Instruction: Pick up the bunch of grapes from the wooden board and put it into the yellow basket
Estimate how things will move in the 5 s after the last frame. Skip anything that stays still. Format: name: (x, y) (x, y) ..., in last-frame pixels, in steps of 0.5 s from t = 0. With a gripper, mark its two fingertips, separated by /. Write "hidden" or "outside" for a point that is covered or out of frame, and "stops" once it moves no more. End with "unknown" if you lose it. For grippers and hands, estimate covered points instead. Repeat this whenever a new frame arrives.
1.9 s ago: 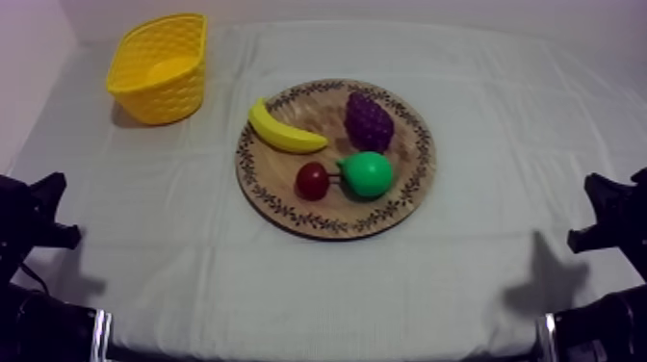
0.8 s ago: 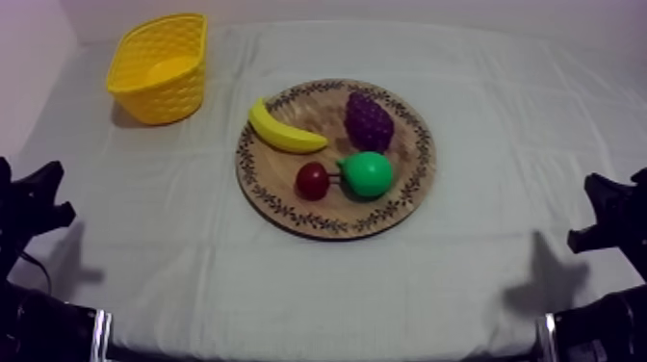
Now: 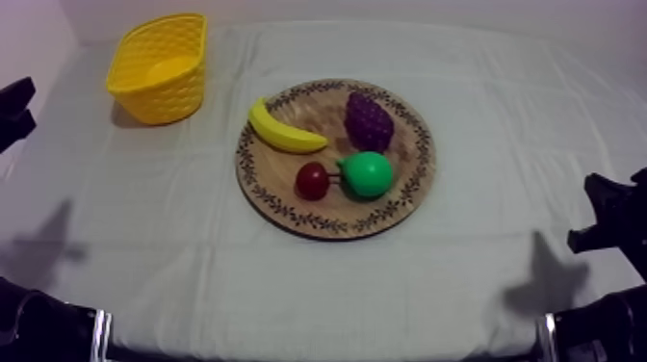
robot's left gripper: (43, 113)/(43, 113) (57, 61)/(57, 61) (106, 49)/(106, 49) (157, 30)/(157, 30) (238, 12)/(238, 12) (296, 12)/(296, 12) (351, 30)/(351, 30) (372, 46)/(372, 46) (363, 48)/(363, 48) (354, 57)/(354, 57) (350, 65)/(350, 65)

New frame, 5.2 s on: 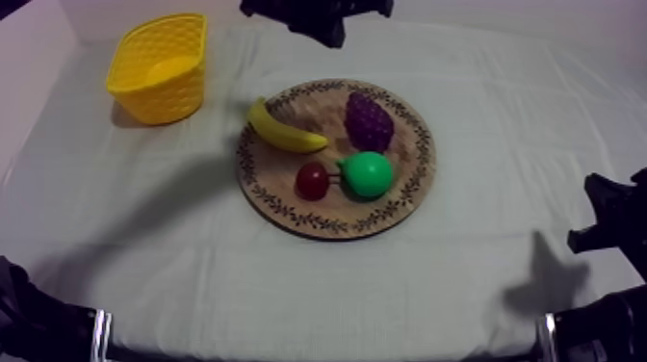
robot's left gripper: (340, 76)/(340, 76) (332, 88)/(334, 88) (322, 89)/(349, 90) (306, 99)/(382, 100) (316, 98)/(395, 103) (323, 111)/(393, 117) (336, 130)/(401, 138) (340, 140)/(401, 149) (338, 145)/(398, 154) (342, 146)/(393, 154) (343, 149)/(393, 156)

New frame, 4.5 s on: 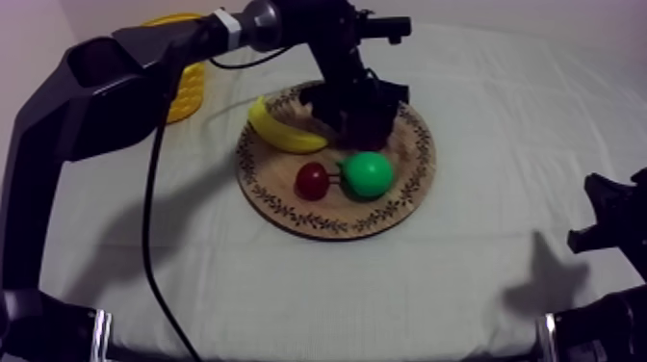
purple bunch of grapes: (368, 122) (365, 123) (362, 124) (359, 115) (357, 95) (342, 69) (275, 40) (198, 33) (161, 33) (149, 30) (136, 26)
robot's left gripper: (342, 146)/(393, 154) (343, 149)/(393, 156) (342, 150)/(387, 157) (342, 143)/(386, 150) (341, 129)/(387, 137) (325, 105)/(374, 114) (264, 79)/(314, 85) (197, 67)/(246, 72) (137, 87)/(184, 82) (109, 83)/(153, 73) (125, 69)/(168, 59)

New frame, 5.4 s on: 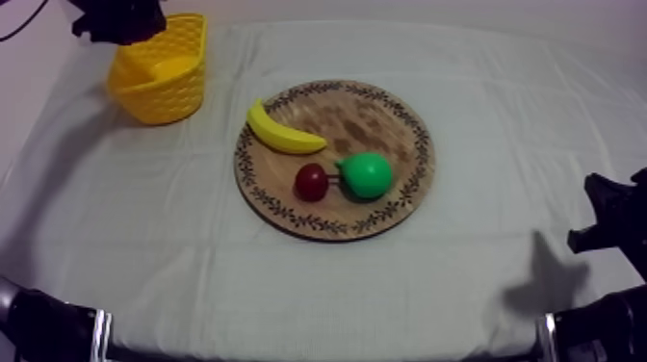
purple bunch of grapes: (139, 22) (153, 37) (162, 76) (158, 77) (155, 79) stops
robot's left gripper: (135, 64)/(175, 53) (140, 64)/(181, 53) (133, 62)/(184, 48) (119, 68)/(167, 56) (88, 96)/(125, 92) (81, 131)/(103, 131) (71, 185)/(82, 185) (72, 210)/(78, 210) (67, 202)/(67, 202) (68, 201)/(68, 201) (76, 197)/(76, 197)

